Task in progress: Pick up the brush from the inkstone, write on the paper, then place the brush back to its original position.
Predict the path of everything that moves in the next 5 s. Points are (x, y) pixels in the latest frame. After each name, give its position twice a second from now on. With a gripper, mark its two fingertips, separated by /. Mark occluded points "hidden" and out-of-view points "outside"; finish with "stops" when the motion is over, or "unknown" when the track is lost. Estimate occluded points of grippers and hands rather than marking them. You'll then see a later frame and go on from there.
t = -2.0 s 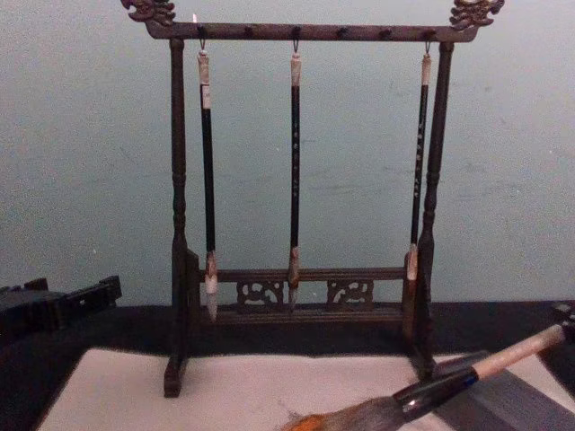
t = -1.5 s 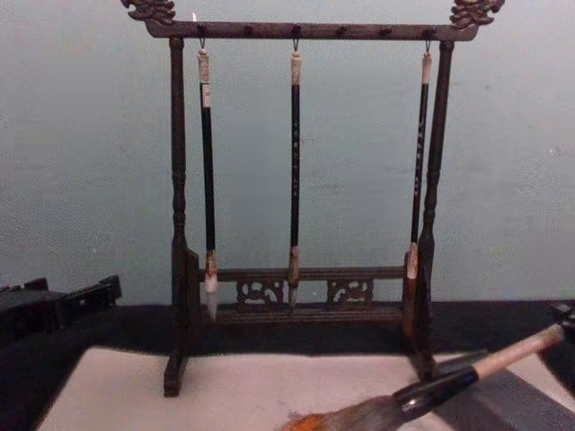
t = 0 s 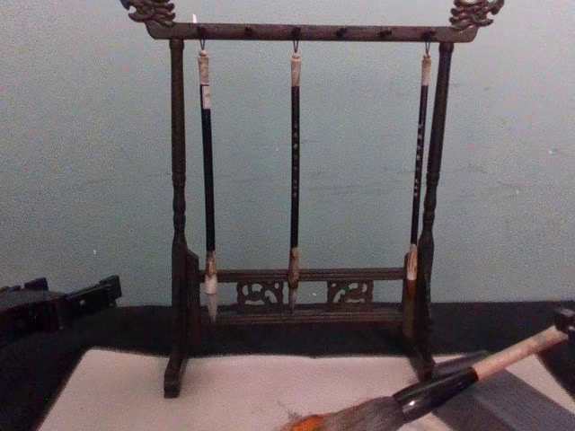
robot's right gripper: (561, 311)/outside (551, 306)/outside outside outside outside outside outside outside outside (566, 301)/outside (548, 298)/(565, 362)

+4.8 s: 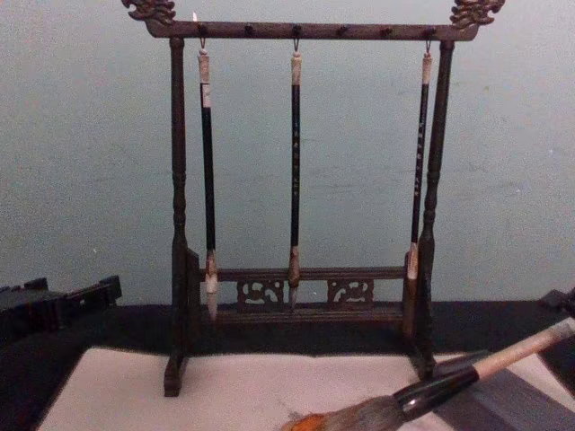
large calligraphy brush with light wooden handle: (435, 390) (435, 390) (435, 390) (435, 391) (435, 391) (427, 389) (400, 381) (366, 371) (372, 359) (384, 336) (360, 322)
robot's right gripper: (552, 299)/(569, 363) (548, 297)/(564, 360) (550, 310)/(560, 347) (556, 324)/(559, 336) (556, 324)/(559, 336) (553, 312)/(557, 323) (501, 280)/(507, 290) (447, 247)/(455, 255) (441, 225)/(449, 231) (454, 193)/(463, 197) (429, 149)/(439, 151)

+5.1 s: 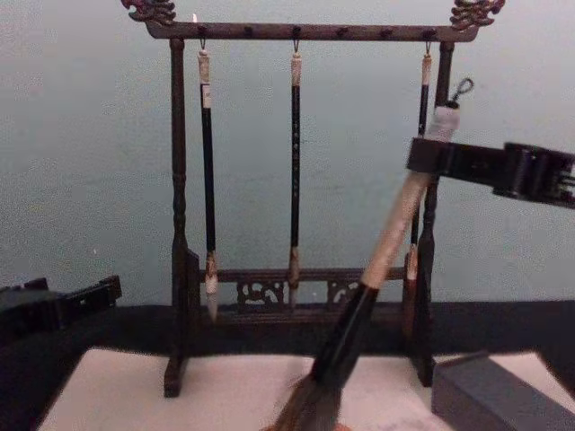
large calligraphy brush with light wooden handle: (353, 320) (310, 360) (301, 385) (327, 400) (359, 413) (381, 412) (389, 391) (310, 422) (343, 427) (387, 428) (402, 403)
robot's right gripper: (419, 147)/(429, 149) (370, 165)/(380, 165) (361, 191)/(371, 192) (394, 235)/(403, 235) (420, 251)/(430, 252) (470, 247)/(479, 248) (471, 212)/(479, 214) (386, 234)/(395, 235) (396, 268)/(405, 268) (463, 254)/(471, 255) (502, 234)/(509, 236)

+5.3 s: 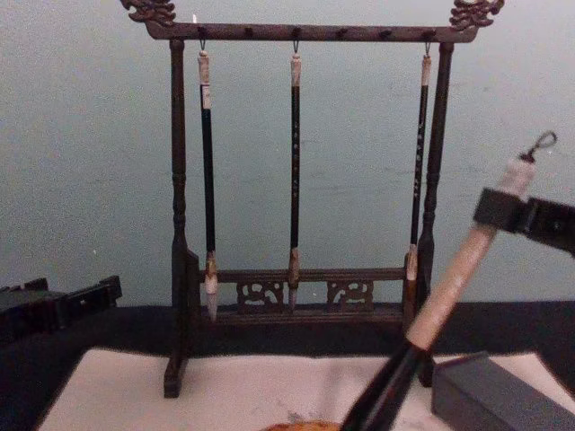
large calligraphy brush with light wooden handle: (394, 381) (384, 341) (375, 302) (376, 297) (383, 315) (386, 332) (389, 349) (392, 362) (396, 368) (397, 376) (400, 381)
robot's right gripper: (487, 199)/(494, 203) (463, 149)/(469, 157) (468, 148)/(474, 156) (472, 174)/(477, 182) (482, 202)/(487, 210) (479, 228)/(484, 236) (481, 248)/(485, 256) (486, 258)/(491, 266) (495, 273)/(500, 281) (500, 288)/(505, 296) (511, 308)/(517, 317)

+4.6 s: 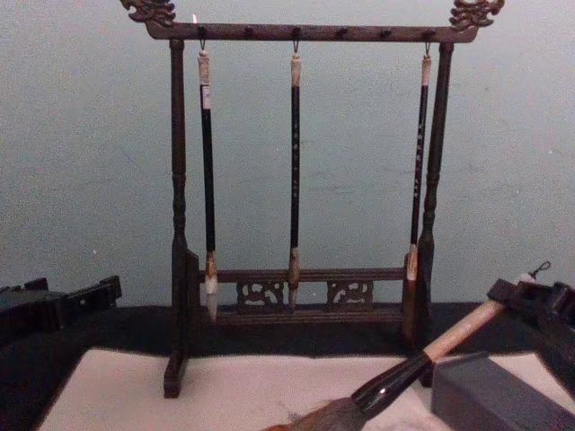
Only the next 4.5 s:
large calligraphy brush with light wooden handle: (397, 377) (401, 382) (405, 387) (408, 390) (407, 390) (403, 387) stops
robot's right gripper: (502, 291)/(507, 300) (512, 311)/(518, 320) (516, 323)/(522, 332) (518, 330)/(525, 339) (518, 331)/(525, 340) (512, 330)/(529, 353) (509, 313)/(546, 356) (510, 310)/(553, 354) (542, 325)/outside (563, 319)/outside

